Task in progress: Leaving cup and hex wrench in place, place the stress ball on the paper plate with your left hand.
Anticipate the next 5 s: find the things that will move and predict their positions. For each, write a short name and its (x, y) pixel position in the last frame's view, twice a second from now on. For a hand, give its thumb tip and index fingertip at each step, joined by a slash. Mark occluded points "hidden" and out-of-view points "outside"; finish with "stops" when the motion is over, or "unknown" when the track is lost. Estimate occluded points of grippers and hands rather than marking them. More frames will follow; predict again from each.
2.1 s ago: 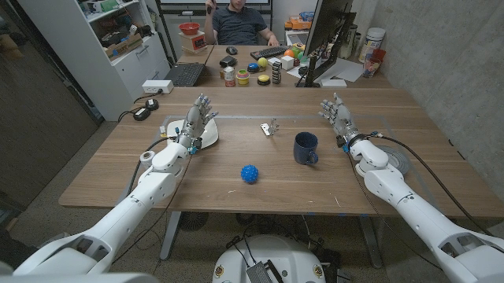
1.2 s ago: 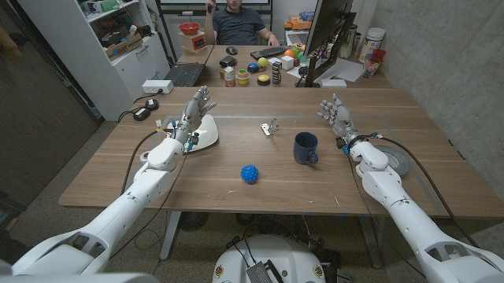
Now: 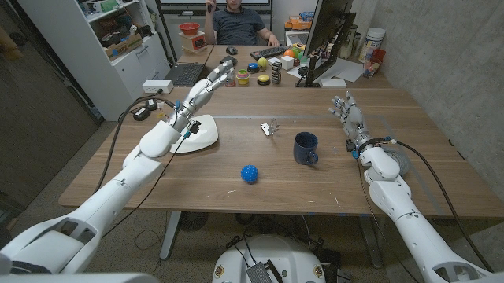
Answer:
left robot hand: (230, 79)/(231, 61) (238, 86)/(244, 60) (247, 106)/(258, 69) (253, 125)/(269, 85) (258, 144)/(279, 106) (261, 159)/(284, 123) (257, 169)/(284, 138) (253, 178)/(281, 150) (250, 183)/(277, 160) (244, 184)/(273, 167) (239, 184)/(268, 174)
right robot hand: (329, 109)/(335, 97) (332, 107)/(338, 94) (334, 105)/(340, 91) (335, 104)/(341, 91) (336, 104)/(342, 92) stops

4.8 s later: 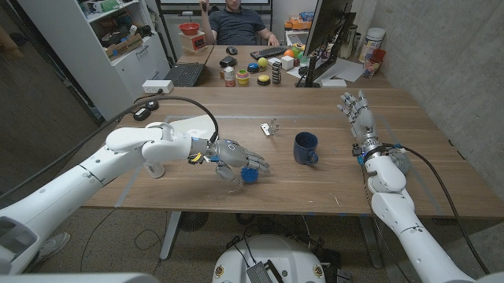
blue spiky stress ball: (250, 174) (250, 174) (248, 174) (247, 175) (246, 172) (245, 162) (244, 153) (240, 143) (233, 133) (225, 123) (216, 116)
left robot hand: (240, 185)/(269, 172) (237, 184)/(265, 177) (238, 182)/(261, 180) (238, 180)/(257, 182) (238, 175)/(254, 180) (238, 166)/(254, 170) (238, 158)/(254, 159) (235, 149)/(251, 148) (229, 139)/(244, 136) (222, 130)/(236, 126) (212, 123)/(226, 117)

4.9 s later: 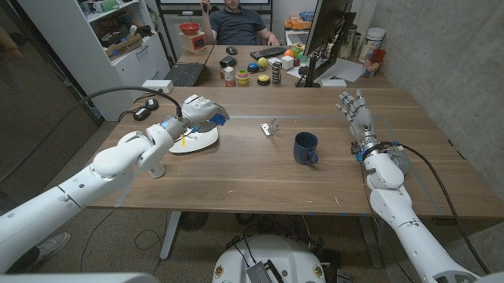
blue spiky stress ball: (218, 117) (207, 112) (198, 108) (191, 112) (190, 120) (189, 127) (189, 132) (188, 134) stops
left robot hand: (214, 124)/(228, 119) (204, 119)/(218, 112) (194, 116)/(207, 108) (187, 119)/(200, 112) (190, 127)/(201, 120) (191, 134)/(200, 127) (190, 139)/(199, 131) (190, 141)/(198, 132) (192, 145)/(200, 135) stops

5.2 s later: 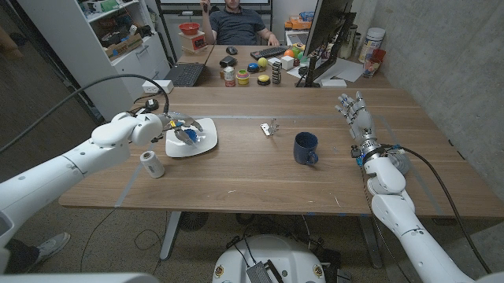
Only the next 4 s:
left robot hand: (194, 146)/(202, 130) (195, 142)/(203, 127) (196, 137)/(203, 122) (197, 132)/(204, 116) (198, 127)/(205, 109) (200, 120)/(207, 97) (203, 114)/(209, 87) (207, 108)/(211, 79) (210, 105)/(213, 75)

